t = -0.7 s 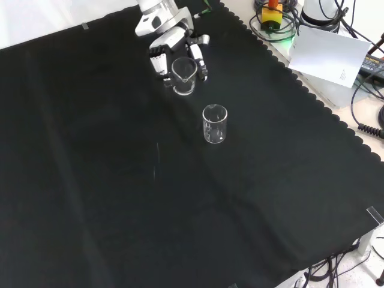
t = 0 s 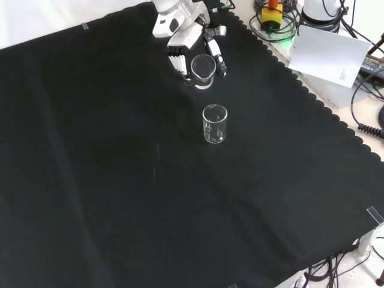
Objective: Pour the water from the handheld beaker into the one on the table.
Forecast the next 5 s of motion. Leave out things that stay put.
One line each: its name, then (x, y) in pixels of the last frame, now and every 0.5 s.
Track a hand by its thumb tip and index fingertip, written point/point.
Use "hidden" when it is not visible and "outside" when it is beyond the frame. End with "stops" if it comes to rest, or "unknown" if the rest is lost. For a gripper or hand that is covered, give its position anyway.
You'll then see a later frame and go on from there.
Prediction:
clear glass beaker: (203, 72) (202, 79) (204, 85) (210, 87) (213, 88) stops
white robot hand: (223, 74)/(190, 83) (221, 80)/(190, 91) (223, 85)/(193, 97) (229, 86)/(199, 100) (231, 85)/(201, 102) (232, 86)/(201, 102) stops

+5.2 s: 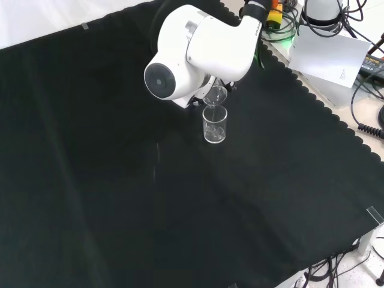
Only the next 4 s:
clear glass beaker: (214, 91) (215, 90) (216, 90) (216, 91) (217, 91) (218, 90) (219, 86) (219, 80) (216, 73)
white robot hand: (232, 89)/(200, 104) (232, 89)/(201, 104) (232, 88)/(201, 104) (233, 88)/(202, 104) (234, 88)/(203, 104) (235, 87)/(204, 103) (237, 84)/(205, 99) (236, 79)/(204, 92) (233, 74)/(201, 83)

